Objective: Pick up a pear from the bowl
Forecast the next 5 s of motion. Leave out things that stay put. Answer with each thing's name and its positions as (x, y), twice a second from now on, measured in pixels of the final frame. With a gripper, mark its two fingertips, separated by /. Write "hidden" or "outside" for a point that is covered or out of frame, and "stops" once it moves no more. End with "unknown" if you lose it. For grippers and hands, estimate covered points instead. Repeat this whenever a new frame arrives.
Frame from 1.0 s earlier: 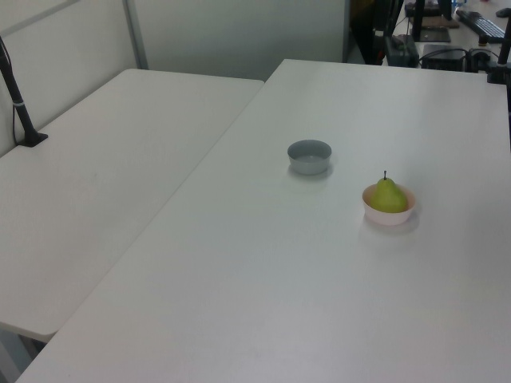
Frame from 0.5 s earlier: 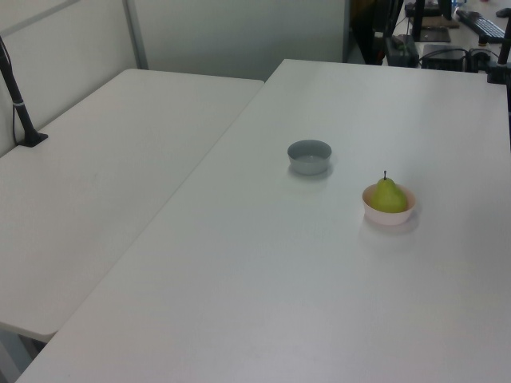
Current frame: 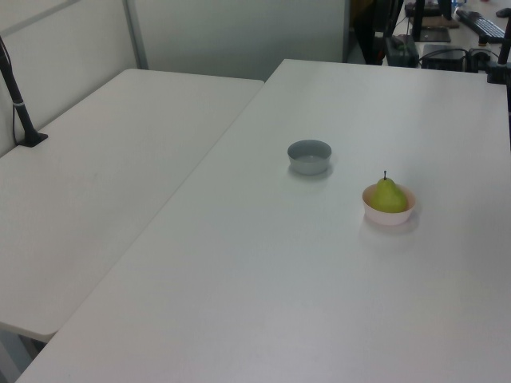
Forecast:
green pear: (388, 197) (388, 197) (388, 197) (388, 197) (388, 197) (389, 198) (389, 199) (389, 174) (392, 126) (391, 80) (389, 53)
gripper: (384, 38)/(378, 49) (385, 43)/(388, 54) (390, 75)/(401, 87) (393, 121)/(401, 135) (389, 164)/(397, 182) (387, 184)/(394, 202) (387, 192)/(392, 203) (387, 182)/(391, 193) (390, 124)/(394, 133) (393, 68)/(394, 76) (392, 42)/(395, 48)

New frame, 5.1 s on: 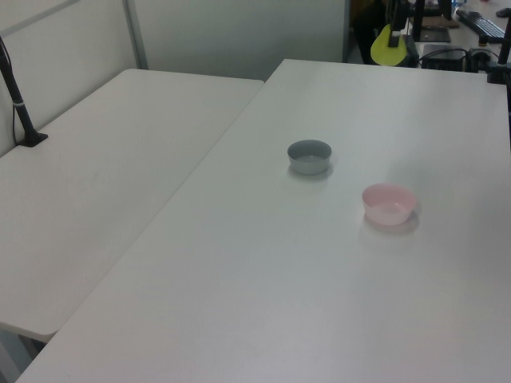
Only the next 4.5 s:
green pear: (388, 47) (378, 67) (373, 95) (369, 114) stops
gripper: (389, 41)/(392, 47) (382, 60)/(382, 67) (374, 93)/(371, 101) (374, 110)/(370, 117) (374, 108)/(369, 117) (380, 81)/(372, 92) (389, 53)/(378, 64) (404, 33)/(393, 42) (385, 40)/(378, 50) (379, 45)/(372, 56)

